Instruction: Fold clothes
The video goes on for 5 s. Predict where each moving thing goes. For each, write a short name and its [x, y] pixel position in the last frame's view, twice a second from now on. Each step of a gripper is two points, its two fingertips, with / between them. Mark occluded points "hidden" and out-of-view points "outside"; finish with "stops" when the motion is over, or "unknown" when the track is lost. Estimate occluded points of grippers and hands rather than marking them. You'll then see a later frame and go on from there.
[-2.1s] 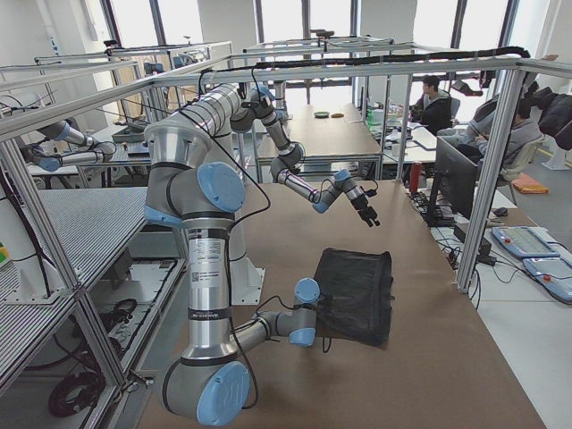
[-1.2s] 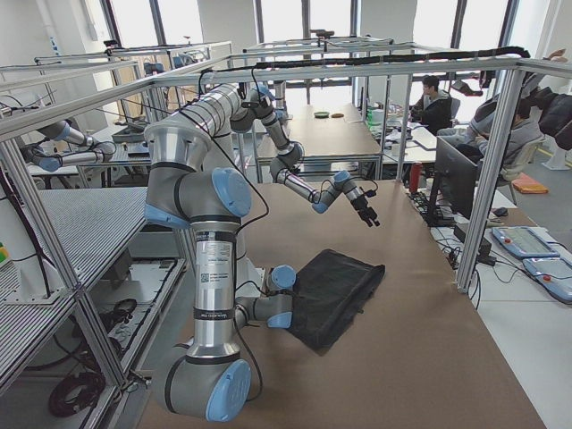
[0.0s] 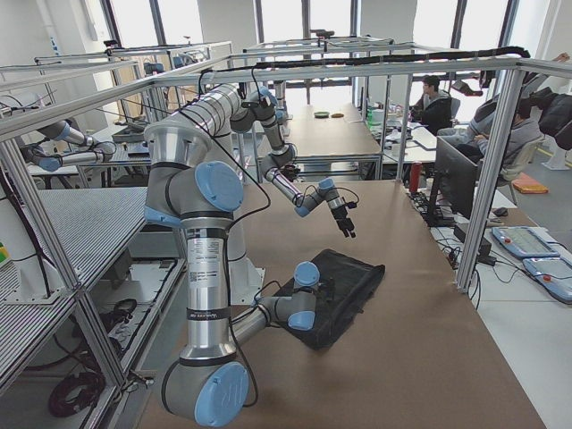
black garment: [327, 296] [327, 296] [327, 296] [327, 296] [330, 295] [334, 293] [341, 291] [351, 289] [360, 288] stops
left gripper: [319, 316]/[311, 319] [321, 317]/[314, 320] [324, 317]/[316, 320] [324, 317]/[317, 320] [324, 317]/[317, 320] [324, 317]/[317, 320] [324, 317]/[317, 320] [325, 317]/[318, 320] [325, 316]/[318, 319] [342, 308]/[335, 311] [360, 299]/[353, 301]
right gripper: [346, 237]/[354, 237] [336, 244]/[343, 244] [326, 250]/[333, 250] [325, 249]/[328, 249] [334, 248]/[337, 248] [344, 247]/[346, 247] [360, 247]/[363, 246] [379, 249]/[382, 249] [395, 252]/[397, 251] [399, 247]/[404, 249] [401, 241]/[410, 247]

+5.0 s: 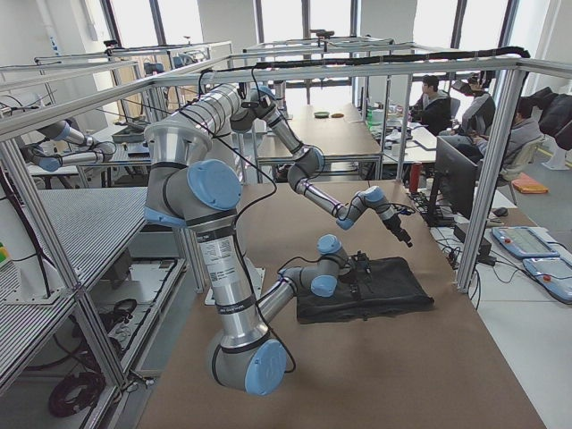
left gripper: [360, 299]/[353, 301] [379, 298]/[373, 300] [398, 296]/[392, 299] [414, 296]/[409, 298] [415, 301]/[410, 303] [420, 306]/[416, 308] [428, 312]/[424, 314] [437, 317]/[434, 320] [425, 309]/[422, 312] [412, 302]/[408, 304] [405, 305]/[401, 306]

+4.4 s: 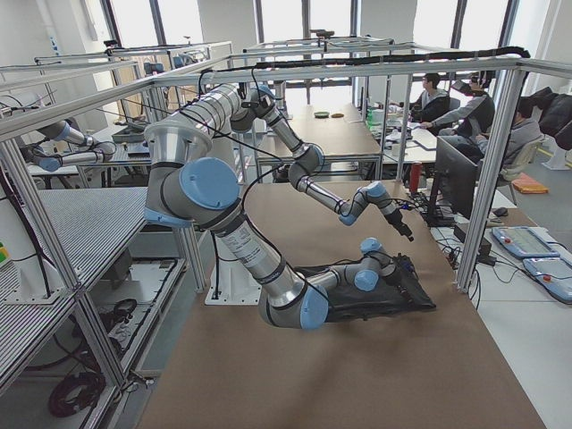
left gripper: [413, 301]/[409, 303] [406, 304]/[403, 306] [400, 306]/[397, 308] [398, 306]/[394, 308] [396, 303]/[392, 305] [397, 305]/[393, 307] [402, 313]/[399, 315] [409, 321]/[406, 323] [410, 317]/[406, 319] [404, 314]/[400, 316] [396, 321]/[392, 323]

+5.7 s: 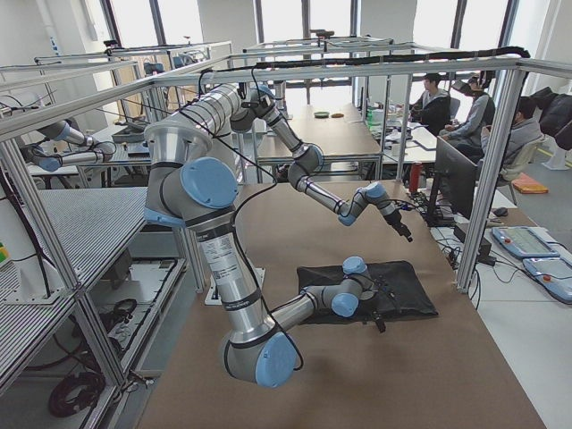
left gripper: [385, 331]/[381, 332] [372, 315]/[368, 317] [360, 300]/[354, 302] [351, 300]/[346, 302] [345, 308]/[340, 310] [344, 308]/[339, 310] [342, 309]/[337, 310] [328, 314]/[323, 315] [314, 319]/[309, 320] [302, 323]/[298, 323] [302, 317]/[299, 318]

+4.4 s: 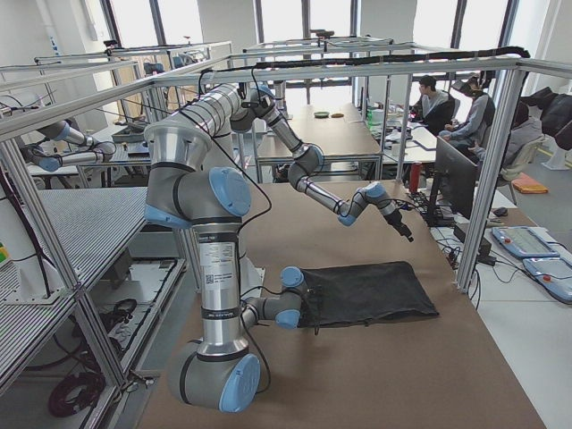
left gripper: [302, 324]/[298, 324] [302, 318]/[299, 319] [303, 313]/[300, 314] [303, 309]/[300, 310] [303, 305]/[300, 306] [302, 301]/[300, 302] [302, 299]/[300, 299] [304, 299]/[301, 300] [305, 299]/[302, 300] [304, 297]/[301, 298] [300, 291]/[297, 292]
right gripper: [402, 236]/[412, 241] [402, 236]/[412, 241] [402, 235]/[412, 241] [391, 238]/[400, 243] [360, 247]/[369, 250] [330, 255]/[338, 257] [308, 261]/[314, 262] [306, 261]/[311, 262] [303, 262]/[307, 262] [302, 259]/[305, 259] [301, 251]/[304, 251]

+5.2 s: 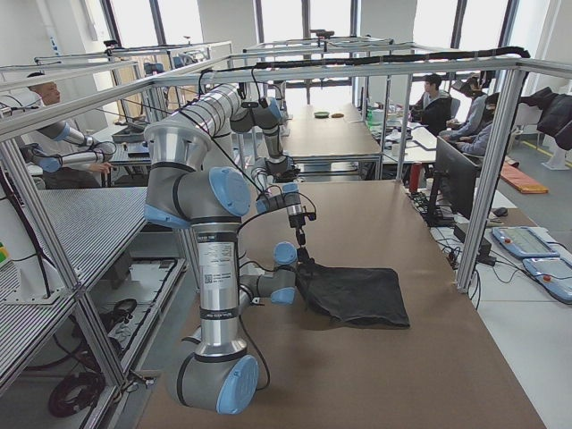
black garment: [352, 294] [357, 294] [362, 294] [366, 294] [372, 295] [377, 296] stops
left gripper: [298, 288]/[295, 289] [314, 288]/[312, 289] [331, 288]/[328, 289] [347, 288]/[344, 289] [358, 291]/[355, 292] [369, 294]/[366, 295] [376, 293]/[372, 295] [379, 289]/[373, 291] [382, 284]/[373, 287] [393, 320]/[380, 316] [410, 375]/[389, 361]
right gripper: [301, 248]/[304, 248] [316, 243]/[319, 243] [331, 239]/[334, 239] [346, 236]/[349, 236] [362, 241]/[365, 241] [379, 247]/[381, 246] [389, 243]/[392, 243] [393, 231]/[399, 233] [398, 219]/[406, 222] [390, 206]/[399, 208] [377, 191]/[386, 191]

